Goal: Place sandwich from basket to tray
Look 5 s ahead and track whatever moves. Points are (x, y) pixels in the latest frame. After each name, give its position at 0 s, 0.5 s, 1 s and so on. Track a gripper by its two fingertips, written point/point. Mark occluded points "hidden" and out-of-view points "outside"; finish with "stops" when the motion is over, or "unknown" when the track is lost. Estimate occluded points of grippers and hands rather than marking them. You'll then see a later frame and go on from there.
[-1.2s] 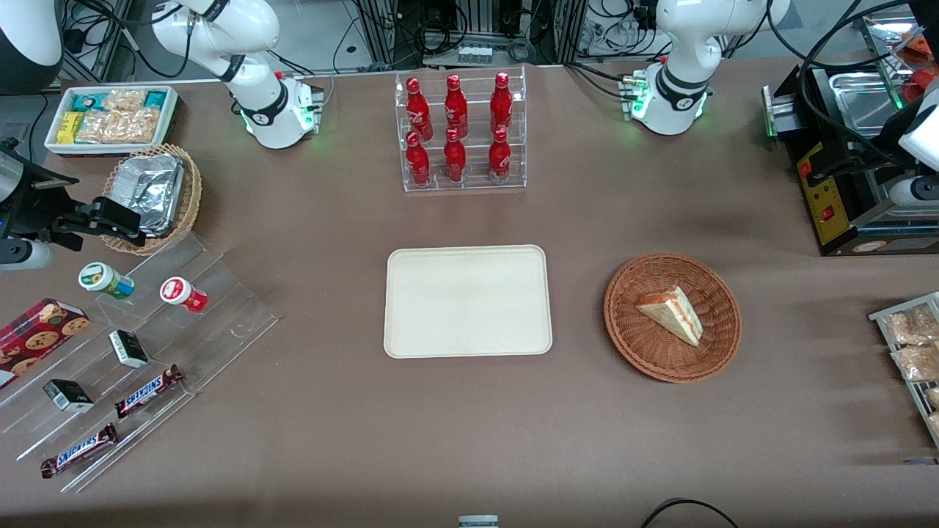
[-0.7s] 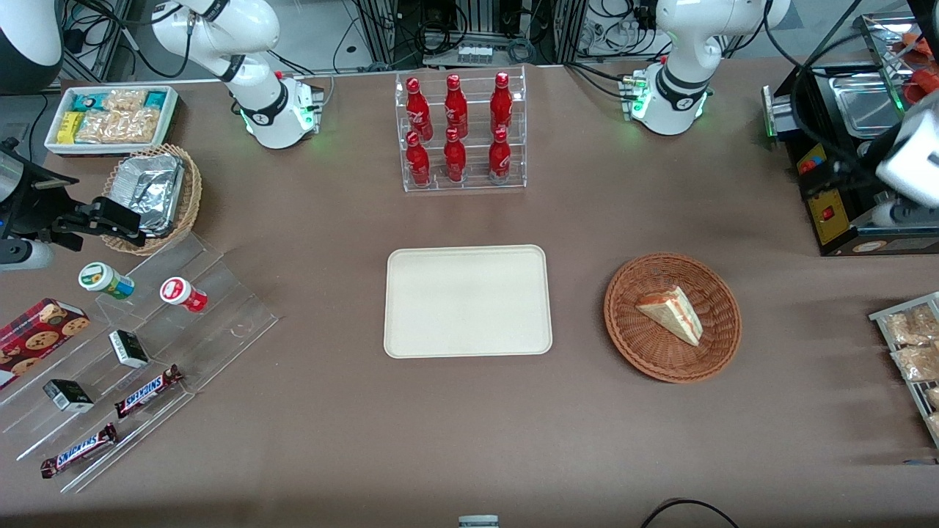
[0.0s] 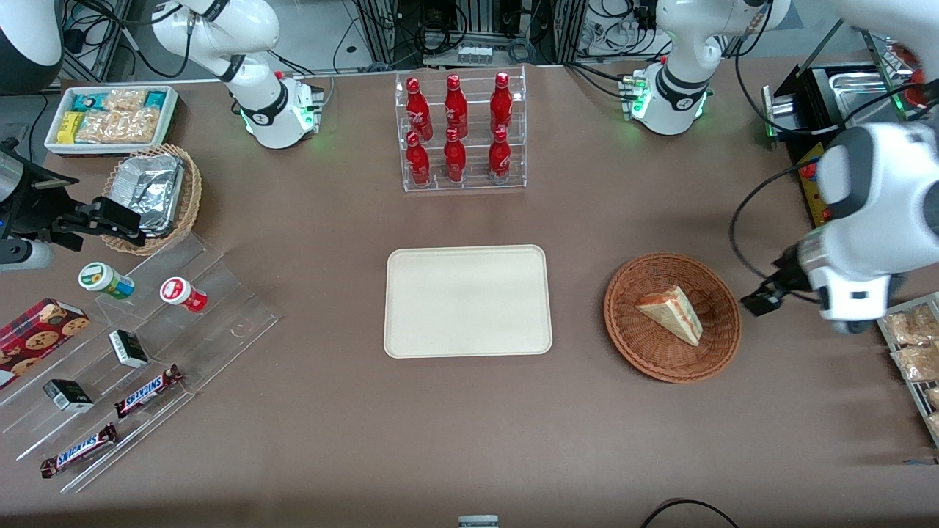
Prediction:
triangular sandwich: (672, 312) (672, 312) (672, 312) (673, 312) (678, 310) (683, 308) (663, 303) (593, 300) (540, 300) (512, 304) (499, 304)
gripper: (748, 301)/(778, 267) (701, 320)/(718, 282) (678, 322)/(695, 285) (669, 320)/(686, 285) (665, 312)/(676, 291) (672, 305)/(676, 297) (671, 286)/(676, 280) (578, 274)/(585, 270) (526, 281)/(532, 280) (512, 287)/(518, 286) (501, 289)/(507, 288)

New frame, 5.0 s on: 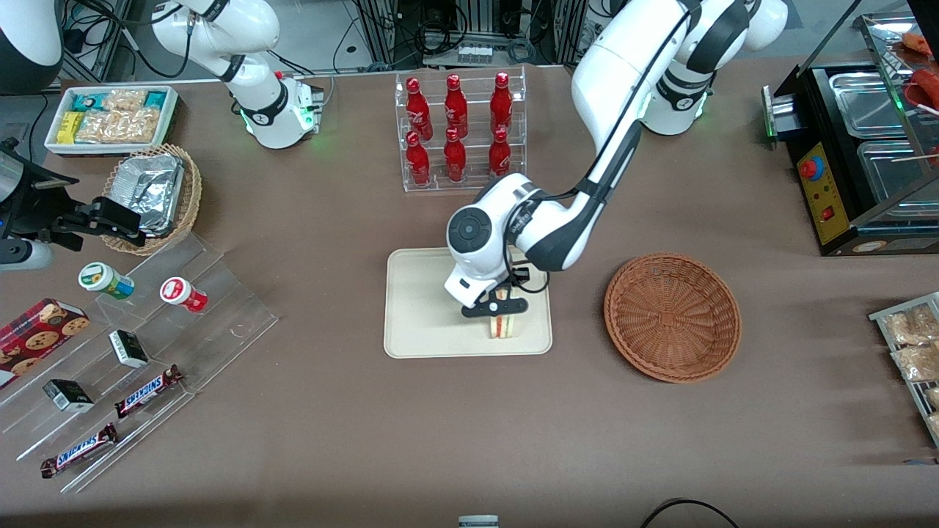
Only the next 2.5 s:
gripper: (501, 289)/(507, 288) (490, 287)/(509, 285) (503, 286)/(546, 277) (591, 275)/(642, 256) (712, 243)/(769, 229) (763, 210)/(820, 201)

